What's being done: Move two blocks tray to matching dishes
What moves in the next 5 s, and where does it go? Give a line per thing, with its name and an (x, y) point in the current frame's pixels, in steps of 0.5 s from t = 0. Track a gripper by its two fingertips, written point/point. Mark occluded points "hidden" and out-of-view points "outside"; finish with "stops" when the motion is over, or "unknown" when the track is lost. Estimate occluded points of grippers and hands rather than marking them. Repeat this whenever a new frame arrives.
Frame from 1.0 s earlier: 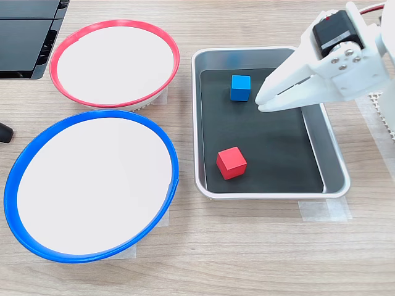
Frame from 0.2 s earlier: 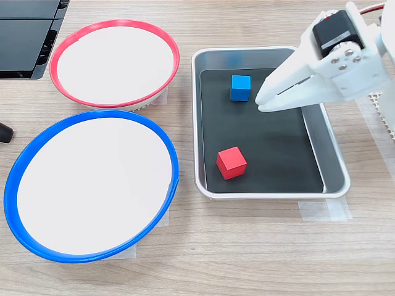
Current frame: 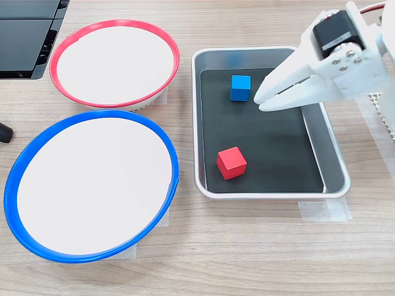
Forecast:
blue cube: (241, 88) (241, 88) (243, 88) (192, 59) (132, 126) (85, 179) stops
red cube: (231, 163) (231, 163) (231, 163) (231, 163) (231, 163) (231, 163) (231, 163) (229, 157) (217, 131) (154, 86) (121, 71)
gripper: (265, 97)/(264, 96) (260, 59)/(245, 57) (257, 85)/(233, 87) (203, 61)/(193, 60) (128, 173)/(111, 179) (196, 141)/(195, 142) (234, 124)/(241, 142) (223, 149)/(236, 173) (220, 148)/(224, 157) (146, 58)/(143, 65) (123, 57)/(112, 79)

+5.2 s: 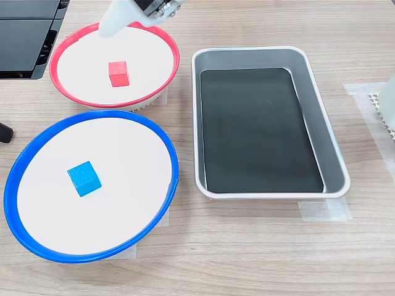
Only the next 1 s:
gripper: (112, 30)/(108, 33) (223, 64)/(223, 64) (263, 91)/(263, 91)

